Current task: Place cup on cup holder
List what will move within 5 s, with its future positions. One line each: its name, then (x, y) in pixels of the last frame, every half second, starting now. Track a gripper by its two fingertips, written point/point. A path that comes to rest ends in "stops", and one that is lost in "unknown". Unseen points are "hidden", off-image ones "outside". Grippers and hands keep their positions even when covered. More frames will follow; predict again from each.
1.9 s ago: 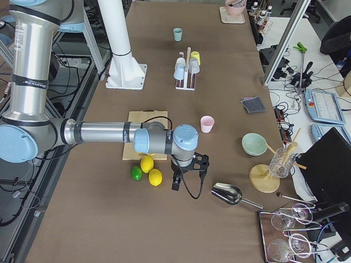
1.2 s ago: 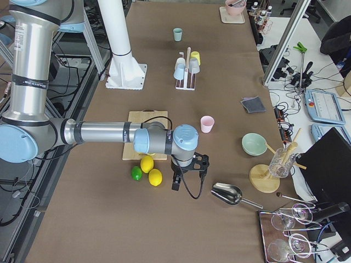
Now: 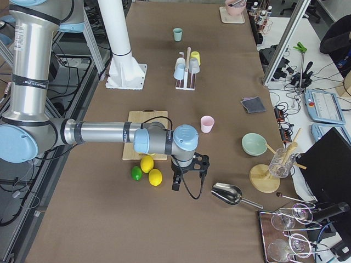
robot's left gripper: outside outside outside outside/(195, 1) (200, 2)/(199, 7) (197, 10)/(196, 15) (199, 15)/(196, 21) (194, 21)/(191, 26) (189, 26)/(186, 31) (185, 30)/(181, 35) (184, 29)/(180, 35)
robot's right gripper: (180, 168)/(176, 187) (181, 168)/(177, 186) (183, 166)/(180, 185) (184, 166)/(181, 184) (187, 164)/(184, 182) (201, 152)/(200, 170) (217, 126)/(219, 143) (225, 110)/(230, 124) (231, 102)/(237, 116) (237, 104)/(243, 117) (237, 109)/(242, 121)

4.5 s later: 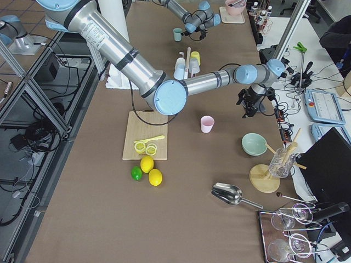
mint green cup: (178, 35) (178, 35) (178, 35) (178, 35) (178, 35) (178, 35) (178, 35) (178, 35) (178, 35) (181, 32) (184, 30)
robot's left gripper: (185, 30)/(181, 35) (184, 30)/(180, 35) (183, 31)/(179, 37) (181, 32)/(177, 37) (180, 31)/(176, 36) (179, 32)/(174, 37) (178, 32)/(173, 37) (178, 31)/(173, 37) (178, 32)/(173, 36) (179, 30)/(175, 35) (184, 26)/(180, 30)
robot's right gripper: (237, 105)/(243, 117) (236, 109)/(241, 121) (227, 111)/(232, 122) (220, 116)/(226, 127) (217, 117)/(223, 128) (214, 118)/(219, 129) (209, 120)/(214, 131) (208, 120)/(213, 131) (207, 120)/(213, 131) (205, 121)/(210, 132) (204, 121)/(209, 132)

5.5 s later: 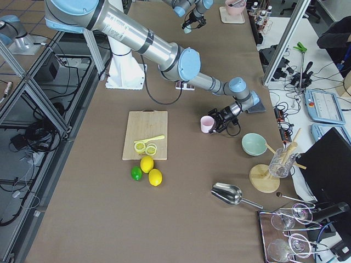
pink cup: (207, 124) (211, 119) (215, 114) (216, 111) (216, 109) (216, 106) (227, 106) (238, 104) (237, 97) (232, 91) (226, 82)
mint green cup: (187, 27) (191, 27) (194, 26) (193, 28) (190, 31) (186, 34) (182, 37) (178, 41) (181, 41) (183, 41) (184, 44)
robot's left gripper: (187, 26)/(182, 29) (193, 31)/(188, 34) (196, 30)/(190, 31) (200, 25)/(193, 27) (197, 31)/(190, 34) (190, 35)/(183, 38) (182, 40)/(175, 44) (182, 41)/(176, 46) (184, 40)/(179, 45) (187, 41)/(182, 46) (187, 44)/(182, 49)
robot's right gripper: (203, 121)/(209, 132) (204, 122)/(208, 130) (209, 115)/(213, 123) (221, 102)/(226, 110) (218, 101)/(224, 110) (215, 104)/(220, 113) (228, 105)/(235, 112) (238, 101)/(246, 107) (240, 90)/(247, 97) (232, 85)/(239, 92) (227, 75)/(234, 82)

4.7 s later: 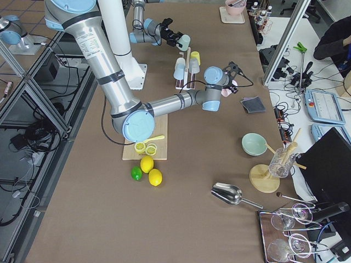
pink cup: (229, 88) (224, 79) (219, 71) (216, 64) (212, 58) (207, 55) (203, 54) (203, 55) (201, 57) (200, 58) (198, 59)
mint green cup: (184, 42) (184, 46) (184, 49) (183, 52) (181, 55) stops
robot's left gripper: (187, 43)/(182, 47) (188, 46)/(183, 50) (187, 49)/(183, 53) (187, 49)/(182, 53) (187, 47)/(180, 53) (186, 38)/(178, 43) (188, 35)/(180, 42) (187, 37)/(179, 44) (192, 37)/(184, 41) (204, 31)/(197, 36) (211, 25)/(206, 28)
robot's right gripper: (228, 82)/(236, 89) (226, 70)/(233, 77) (220, 64)/(228, 71) (219, 52)/(226, 59) (213, 50)/(221, 58) (203, 48)/(210, 55) (201, 50)/(209, 55) (200, 49)/(209, 54) (198, 50)/(207, 55) (197, 53)/(206, 58) (196, 53)/(205, 58)

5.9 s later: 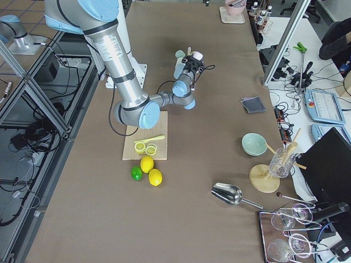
pink cup: (196, 59) (195, 59) (195, 59) (197, 58) (196, 60) (196, 61) (196, 62) (195, 63) (195, 66) (194, 70) (194, 72)
robot's left gripper: (204, 4)/(206, 7) outside outside outside outside stops

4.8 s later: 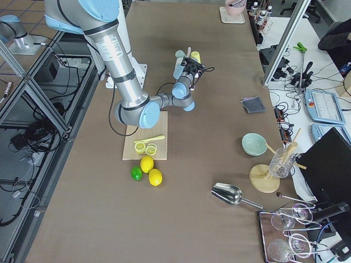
robot's right gripper: (191, 56)/(203, 62) (192, 55)/(204, 62) (201, 51)/(213, 58) (215, 51)/(226, 60) (218, 64)/(225, 76) (218, 85)/(221, 99) (211, 108)/(212, 122) (196, 137)/(198, 152) (189, 169)/(191, 187) (188, 172)/(187, 192) (188, 163)/(187, 181)

